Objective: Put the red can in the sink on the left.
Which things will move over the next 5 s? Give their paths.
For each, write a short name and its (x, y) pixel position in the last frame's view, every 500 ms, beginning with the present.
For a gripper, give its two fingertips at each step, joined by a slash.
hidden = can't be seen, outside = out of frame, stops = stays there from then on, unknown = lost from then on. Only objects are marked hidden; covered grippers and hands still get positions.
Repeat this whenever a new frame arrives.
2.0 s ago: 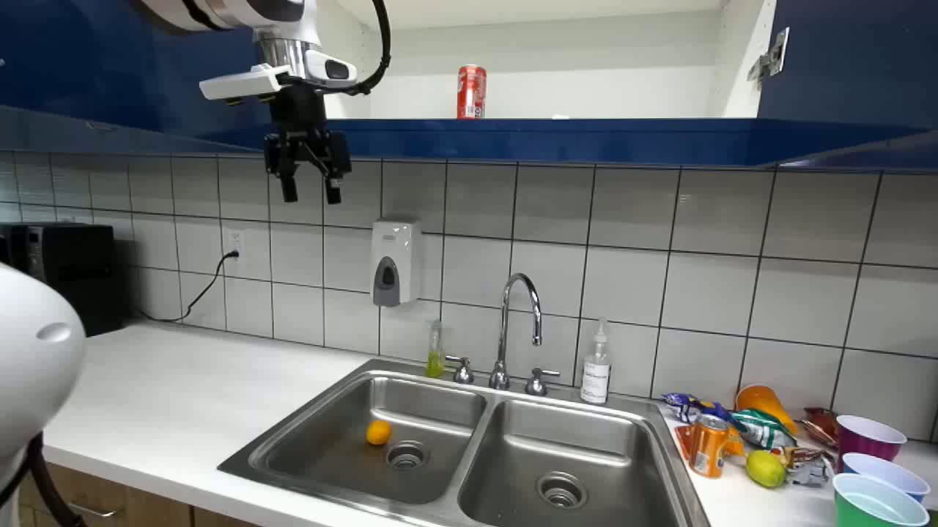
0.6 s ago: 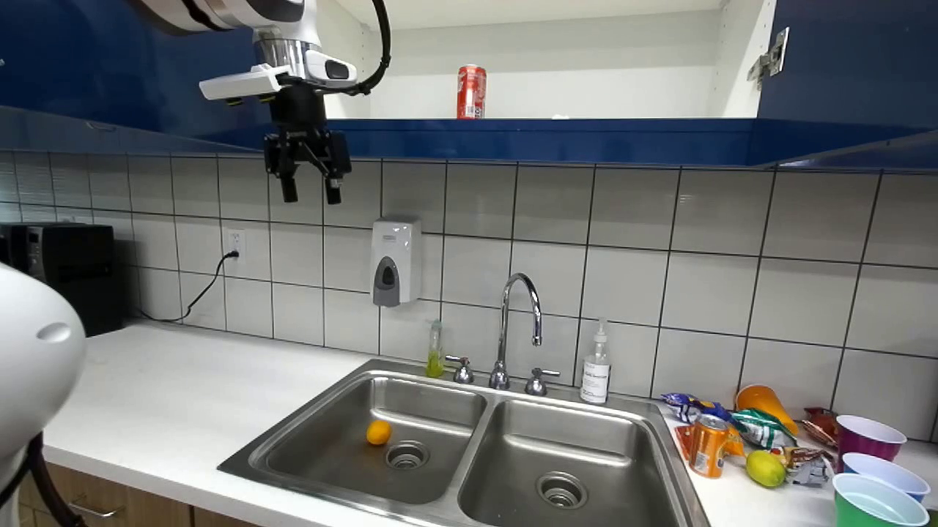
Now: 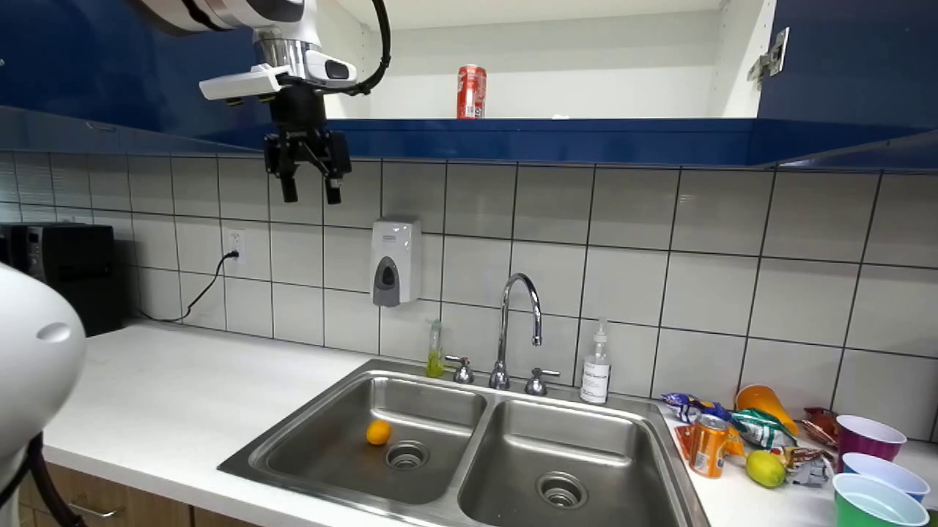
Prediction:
gripper: (336, 203)/(294, 202) (336, 203)/(293, 203) (336, 198)/(294, 198) (343, 176)/(300, 177) (360, 147)/(318, 151) (383, 137)/(342, 141) (403, 126)/(362, 132) (414, 108)/(373, 116) (432, 88)/(392, 99) (451, 72)/(411, 84) (471, 69)/(431, 80)

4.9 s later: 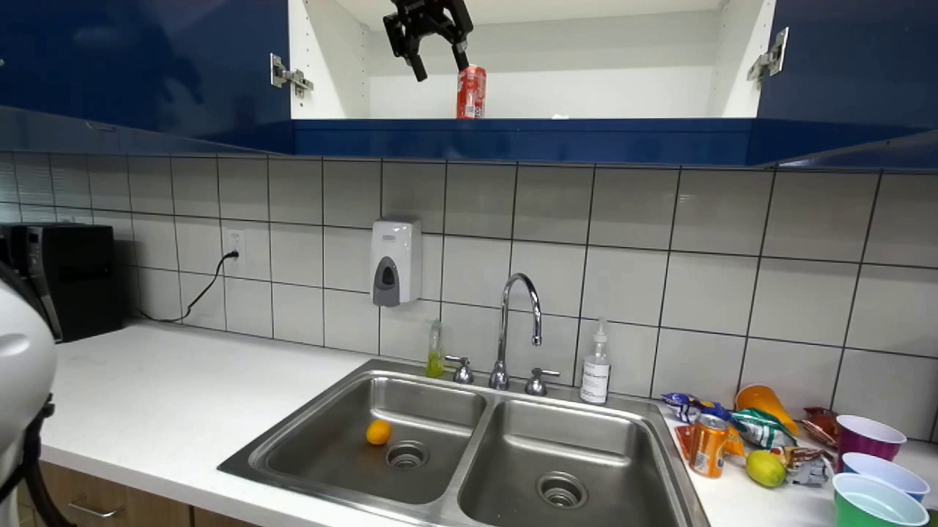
gripper: (465, 68)/(425, 80) (478, 73)/(439, 84) (482, 81)/(444, 91) (483, 88)/(446, 97) (485, 91)/(448, 100) (485, 92)/(449, 100) (486, 93)/(450, 101) (487, 94)/(451, 101) (483, 100)/(459, 105) stops

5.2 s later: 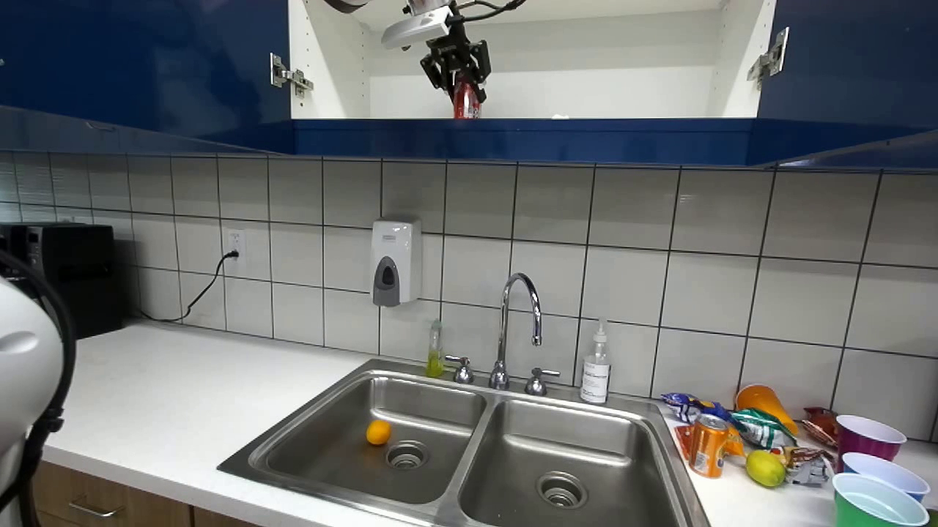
red soda can: (467, 92) (465, 92) (461, 90) (459, 87) (453, 84) (442, 81) (428, 80) (414, 77) (400, 72) (389, 73) (382, 78)
gripper: (483, 100)/(459, 105) (480, 100)/(456, 105) (477, 94)/(453, 99) (475, 89)/(451, 94) (470, 85)/(445, 90) (459, 81)/(434, 87) (447, 80)/(421, 86) (432, 79)/(405, 86) (420, 73)/(392, 80) (407, 70)/(379, 78) (402, 77)/(373, 84)

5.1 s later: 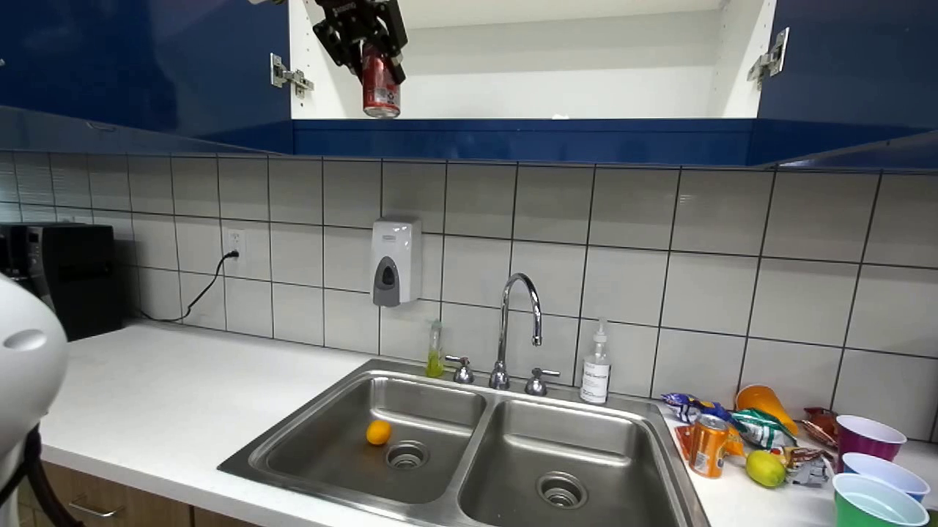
red soda can: (380, 79) (375, 91) (371, 103) (367, 114) (363, 129) (363, 148) (366, 168) (369, 193) (373, 213) (373, 232) (371, 250)
gripper: (402, 81)/(372, 88) (398, 98)/(369, 105) (392, 106)/(364, 113) (389, 115)/(360, 121) (386, 130)/(356, 136) (385, 147)/(356, 151) (387, 169)/(359, 172) (390, 198)/(362, 200) (392, 217)/(365, 218) (391, 234)/(365, 234) (389, 254)/(363, 253)

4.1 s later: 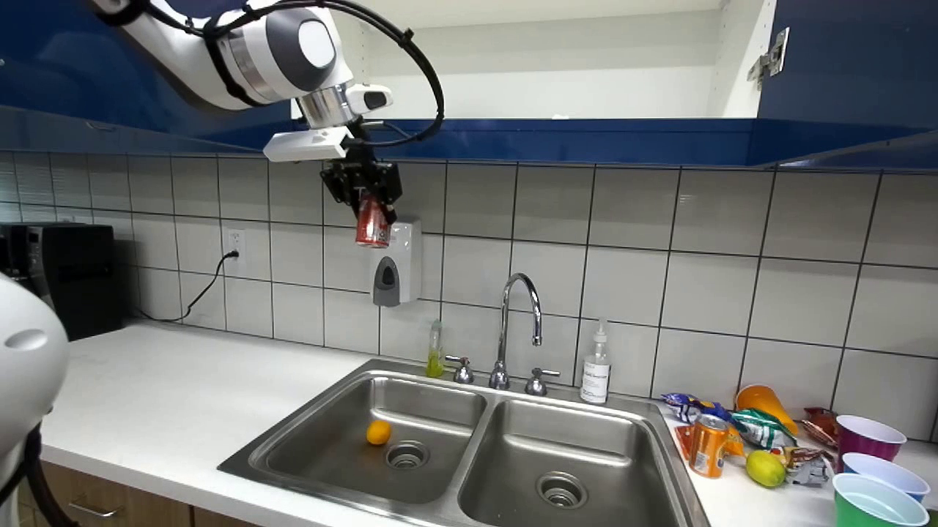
red soda can: (374, 218) (372, 237) (371, 255) (369, 274) (370, 293) (370, 312) (372, 332) (380, 346) stops
gripper: (392, 221)/(365, 222) (391, 238)/(364, 238) (388, 260)/(362, 259) (385, 276)/(358, 275) (383, 296)/(356, 294) (382, 316)/(355, 314) (387, 333)/(360, 332) (394, 345)/(368, 345) stops

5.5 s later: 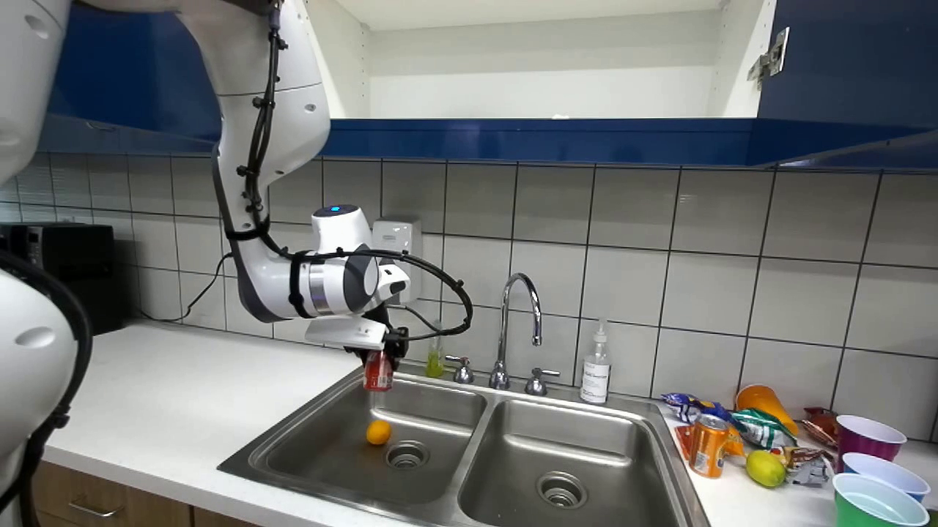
red soda can: (380, 366) (383, 378) (386, 390) (389, 405) (390, 418) (392, 430) (393, 441) (395, 451) (396, 460) stops
gripper: (394, 366)/(367, 365) (397, 379)/(371, 378) (399, 388)/(374, 387) (403, 405)/(378, 402) (402, 420)/(377, 417) (405, 425)/(381, 422) (408, 438)/(384, 435) (409, 447)/(385, 444) (409, 455)/(385, 452) stops

